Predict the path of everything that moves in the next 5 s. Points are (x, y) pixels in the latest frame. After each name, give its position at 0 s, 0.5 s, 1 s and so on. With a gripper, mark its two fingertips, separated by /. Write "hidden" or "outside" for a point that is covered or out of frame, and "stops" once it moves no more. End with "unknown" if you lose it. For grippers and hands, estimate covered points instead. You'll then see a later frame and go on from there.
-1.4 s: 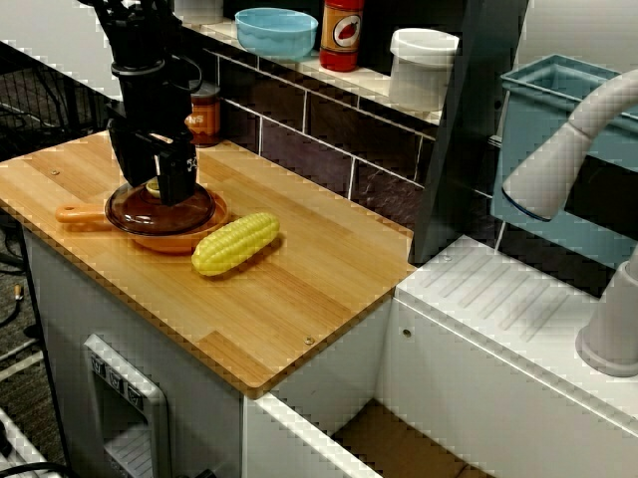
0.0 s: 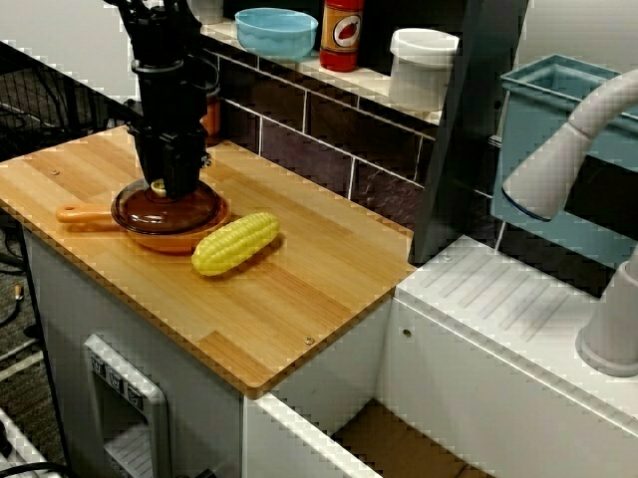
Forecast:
glass lid with yellow knob: (166, 206) (166, 203) (166, 201) (166, 198) (159, 192) (158, 186) (164, 201) (165, 210) (169, 207) (176, 207) (178, 209)
black robot gripper: (157, 181)/(179, 194) (158, 178)/(180, 192) (160, 176)/(181, 190) (161, 173)/(182, 188) (153, 168)/(174, 182) (150, 162)/(172, 177) (155, 176)/(177, 191) (155, 185)/(177, 199) (160, 182)/(182, 196) (166, 181)/(188, 196) (169, 185)/(191, 200)

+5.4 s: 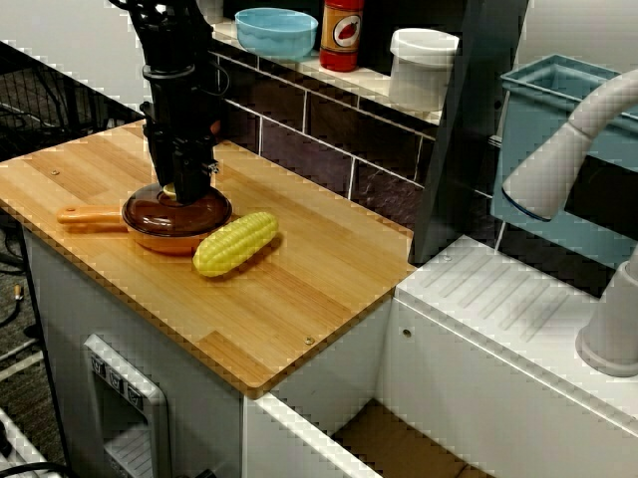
glass lid with yellow knob: (177, 209) (175, 204) (176, 205) (177, 206) (176, 204) (176, 204) (176, 204) (176, 203) (171, 200) (170, 194) (162, 181)
black robot gripper: (169, 185)/(191, 200) (166, 181)/(190, 196) (166, 182)/(196, 200) (165, 182)/(201, 202) (168, 167)/(203, 186) (198, 189)/(234, 213) (217, 206)/(253, 233) (214, 217)/(249, 244) (209, 220)/(245, 248) (206, 223)/(242, 254) (205, 227)/(242, 260)

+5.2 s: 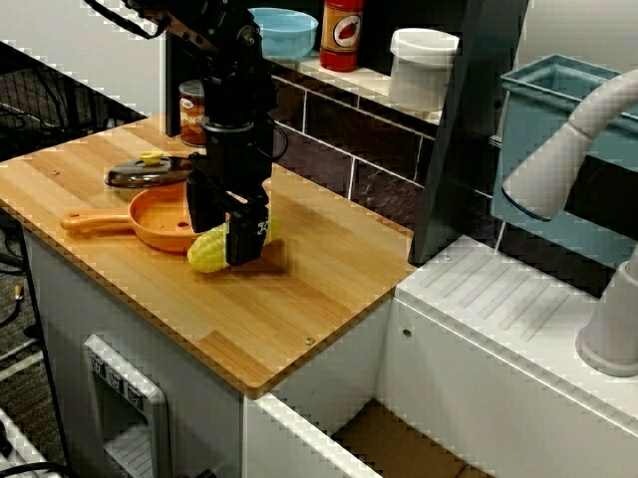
glass lid with yellow knob: (153, 171) (154, 174) (156, 178) (157, 181) (158, 181) (158, 181) (158, 181) (145, 173) (133, 165) (127, 162) (127, 162)
orange frying pan: (167, 217) (187, 224) (207, 230) (226, 237) (226, 235) (221, 232) (215, 229) (193, 212) (171, 196) (162, 190) (160, 192)
yellow toy corn cob: (233, 243) (254, 250) (274, 258) (294, 265) (294, 264) (288, 260) (282, 256) (261, 236) (239, 217) (230, 211) (231, 214)
black robot gripper: (206, 228)/(243, 261) (225, 236)/(263, 271) (244, 244)/(282, 281) (263, 252)/(302, 292) (261, 251)/(301, 289) (254, 247)/(295, 283) (246, 243)/(288, 277) (225, 225)/(267, 257) (205, 206)/(245, 236) (196, 196)/(235, 222) (195, 191)/(234, 212)

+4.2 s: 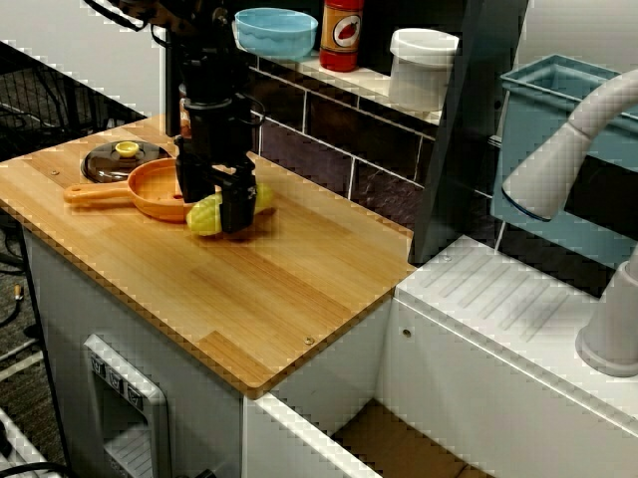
black robot gripper: (196, 199)/(236, 228) (196, 194)/(235, 218) (195, 189)/(233, 208) (195, 184)/(232, 198) (197, 187)/(234, 199) (184, 183)/(220, 196) (156, 173)/(189, 190) (131, 170)/(158, 190) (111, 172)/(130, 191) (89, 174)/(100, 192) (78, 173)/(86, 192)

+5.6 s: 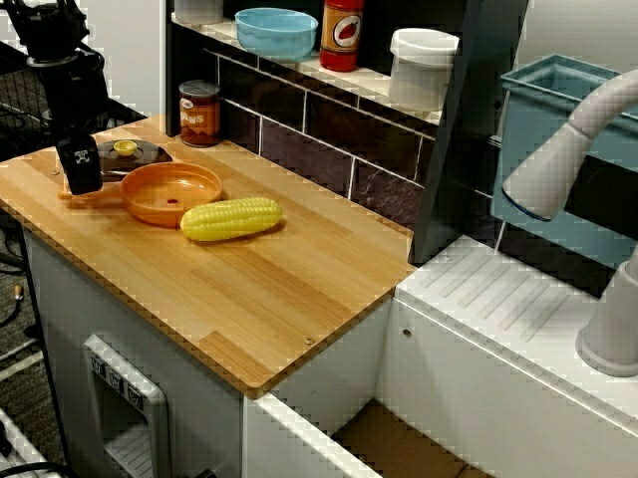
orange frying pan: (158, 194) (158, 194) (158, 194) (158, 194) (156, 190) (151, 186) (154, 169) (168, 152) (186, 139) (195, 131) (207, 132)
black robot gripper: (78, 173)/(86, 191) (77, 180)/(86, 199) (77, 185)/(90, 206) (76, 188)/(90, 212) (75, 194)/(88, 217) (71, 195)/(84, 216) (73, 176)/(86, 195) (87, 159)/(99, 177) (104, 145)/(115, 162) (112, 138)/(126, 156) (122, 139)/(136, 158)

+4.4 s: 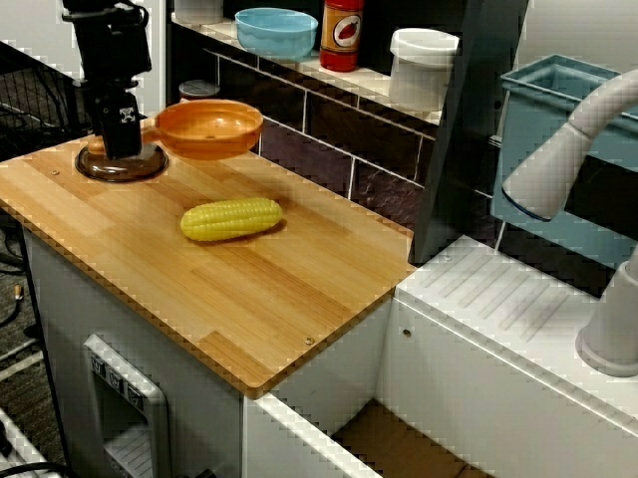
orange frying pan: (192, 130) (205, 132) (217, 133) (229, 134) (234, 132) (236, 128) (238, 124) (238, 118) (237, 113) (252, 127) (260, 136)
black robot gripper: (111, 137)/(124, 155) (120, 139)/(134, 157) (129, 141)/(145, 159) (139, 142)/(155, 161) (143, 141)/(160, 160) (145, 139)/(163, 158) (146, 136)/(164, 155) (144, 131)/(162, 150) (142, 125)/(161, 144) (157, 142)/(176, 165) (165, 151)/(185, 177)

